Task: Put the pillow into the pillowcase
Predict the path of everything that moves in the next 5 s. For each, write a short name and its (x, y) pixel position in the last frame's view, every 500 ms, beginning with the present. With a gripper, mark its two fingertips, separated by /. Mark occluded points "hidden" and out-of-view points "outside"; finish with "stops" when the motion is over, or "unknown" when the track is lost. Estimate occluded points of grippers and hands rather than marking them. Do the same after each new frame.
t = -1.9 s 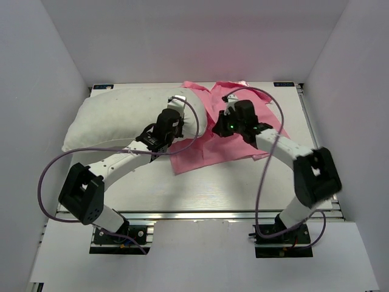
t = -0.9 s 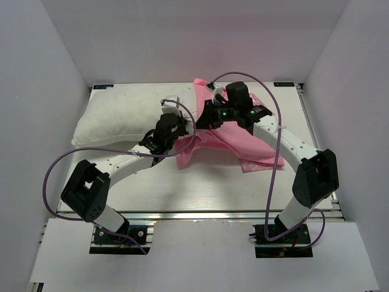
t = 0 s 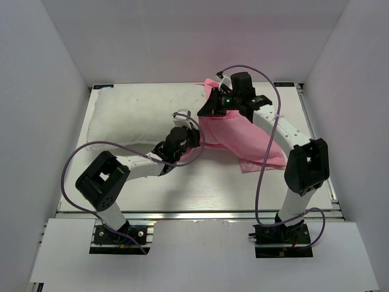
white pillow: (150, 114) (158, 121) (158, 122) (159, 123) (169, 139) (182, 159) (184, 158) (184, 159) (184, 159) (184, 159) (176, 160)
pink pillowcase: (238, 131) (242, 133) (244, 134) (245, 133) (248, 132) (251, 133) (254, 135) (253, 135) (253, 135) (251, 135) (234, 124)
robot's left gripper: (202, 132)/(202, 132) (206, 141)/(211, 142) (173, 106)/(191, 112) (187, 120)/(187, 120) (207, 125)/(207, 125) (212, 138)/(212, 138) (211, 141)/(211, 141) (211, 141)/(211, 141) (211, 141)/(211, 141) (211, 140)/(211, 140) (202, 129)/(202, 129)
robot's right gripper: (198, 114)/(198, 114) (208, 119)/(208, 119) (212, 126)/(212, 126) (213, 127)/(213, 127) (213, 107)/(213, 107) (223, 139)/(224, 138) (237, 110)/(249, 96) (220, 115)/(231, 104) (227, 110)/(233, 103) (218, 108)/(218, 108) (190, 106)/(190, 106)

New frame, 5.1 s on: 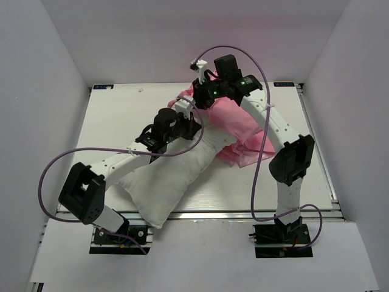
white pillow: (174, 160) (173, 156) (172, 155) (171, 155) (171, 153) (172, 147) (172, 144) (172, 143) (171, 140) (182, 144) (183, 139)
pink pillowcase: (231, 122) (234, 124) (236, 124) (235, 124) (232, 121) (229, 118) (227, 116) (227, 116) (226, 111) (232, 107) (219, 94)
robot's left gripper: (200, 126)/(200, 126) (191, 124)/(195, 126) (173, 109)/(189, 115) (207, 146)/(219, 159) (204, 146)/(204, 146) (207, 123)/(207, 123) (205, 119)/(205, 119) (206, 117)/(206, 117) (203, 109)/(203, 109) (200, 93)/(200, 93) (195, 87)/(195, 87)
robot's right gripper: (189, 107)/(189, 107) (188, 111)/(196, 104) (228, 119)/(237, 104) (233, 141)/(243, 127) (240, 136)/(240, 136) (213, 108)/(213, 108) (226, 121)/(239, 109) (235, 110)/(238, 108) (205, 92)/(205, 92) (209, 82)/(209, 82) (193, 76)/(193, 76)

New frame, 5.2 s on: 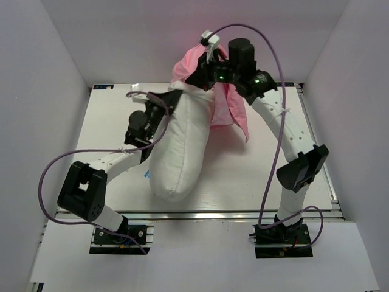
white pillow: (182, 137) (160, 139) (160, 137) (161, 137) (162, 137) (174, 125) (171, 147) (166, 153) (160, 151) (157, 150) (153, 148)
pink pillowcase: (214, 90) (185, 95) (186, 95) (187, 94) (189, 92) (211, 70) (227, 105) (228, 116) (225, 115) (221, 112) (217, 109)
robot's left gripper: (180, 89)/(180, 89) (145, 105)/(145, 105) (150, 102)/(150, 102) (152, 104)/(152, 104) (155, 102)/(155, 102) (169, 78)/(169, 78) (182, 107)/(182, 107) (167, 103)/(170, 99) (136, 76)/(151, 73) (143, 137)/(159, 136) (148, 148)/(164, 148)
robot's right gripper: (185, 81)/(185, 81) (158, 110)/(166, 99) (185, 100)/(199, 90) (177, 100)/(189, 98) (176, 92)/(176, 92) (162, 61)/(162, 61) (173, 107)/(173, 107) (166, 106)/(175, 104) (177, 91)/(188, 80) (188, 134)/(201, 121) (176, 120)/(187, 108)

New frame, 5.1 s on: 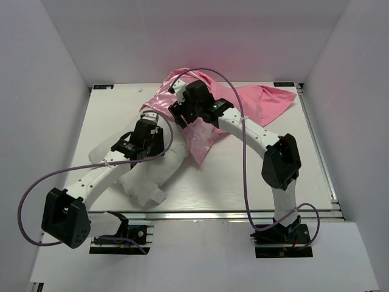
white pillow: (152, 147) (150, 146) (161, 136) (162, 144) (162, 145) (159, 136) (164, 125) (178, 118) (181, 129) (182, 131) (179, 145)
pink pillowcase: (216, 108) (216, 108) (211, 107) (213, 111) (212, 110) (210, 107) (213, 93) (217, 70) (194, 74) (195, 76) (206, 84)
robot's left gripper: (151, 148)/(162, 148) (156, 142)/(156, 142) (165, 113)/(165, 113) (157, 134)/(166, 133) (177, 140)/(190, 147) (158, 163)/(170, 174) (166, 137)/(166, 137) (157, 99)/(157, 99) (163, 122)/(163, 122) (163, 124)/(163, 124) (165, 125)/(165, 125)
robot's right gripper: (176, 121)/(187, 111) (171, 119)/(171, 119) (156, 109)/(156, 109) (194, 107)/(200, 98) (229, 107)/(237, 95) (229, 113)/(238, 102) (231, 123)/(239, 111) (233, 124)/(243, 112) (207, 107)/(222, 96) (206, 76)/(211, 73) (183, 106)/(183, 106)

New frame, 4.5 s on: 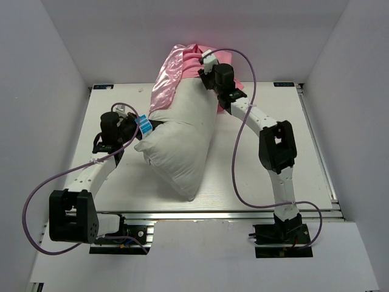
white pillow: (182, 130) (179, 145) (179, 150) (180, 149) (180, 149) (180, 149) (178, 149) (178, 145) (172, 145) (167, 137) (178, 120)
pink pillowcase: (194, 75) (206, 83) (219, 108) (219, 109) (218, 107) (217, 105) (211, 104) (205, 98) (210, 97) (205, 96) (221, 99)
robot's left gripper: (163, 123)/(163, 123) (165, 124)/(165, 124) (164, 122)/(164, 122) (165, 120)/(165, 120) (165, 121)/(165, 121) (164, 122)/(164, 122) (160, 123)/(160, 123) (147, 120)/(153, 112) (193, 124)/(208, 132) (180, 142)/(186, 146) (178, 111)/(178, 111)
robot's right gripper: (205, 76)/(213, 71) (185, 105)/(185, 105) (190, 113)/(190, 113) (203, 121)/(216, 105) (227, 146)/(240, 132) (234, 126)/(234, 126) (183, 122)/(183, 122) (209, 91)/(209, 91) (206, 101)/(206, 101) (206, 103)/(206, 103) (200, 96)/(200, 96)

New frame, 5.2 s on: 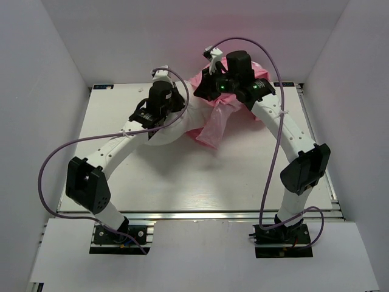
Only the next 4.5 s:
white pillow: (182, 113) (195, 111) (198, 108) (191, 111) (182, 117) (184, 116) (186, 116) (187, 117) (187, 116) (192, 124)
pink pillowcase: (228, 101) (254, 117) (252, 108) (240, 96) (229, 91) (231, 90) (233, 91) (233, 91) (237, 91) (244, 93)
robot's left gripper: (183, 98)/(183, 98) (194, 103)/(194, 103) (195, 94)/(195, 94) (182, 97)/(182, 97) (179, 102)/(179, 102) (185, 98)/(185, 98) (186, 100)/(186, 100) (186, 102)/(186, 102) (190, 98)/(190, 98) (192, 90)/(192, 90)
robot's right gripper: (193, 94)/(193, 94) (206, 103)/(215, 97) (236, 118)/(249, 105) (248, 118)/(257, 114) (240, 81)/(252, 76) (234, 119)/(248, 115) (215, 115)/(228, 117) (217, 112)/(226, 114) (214, 124)/(214, 124) (191, 60)/(191, 60)

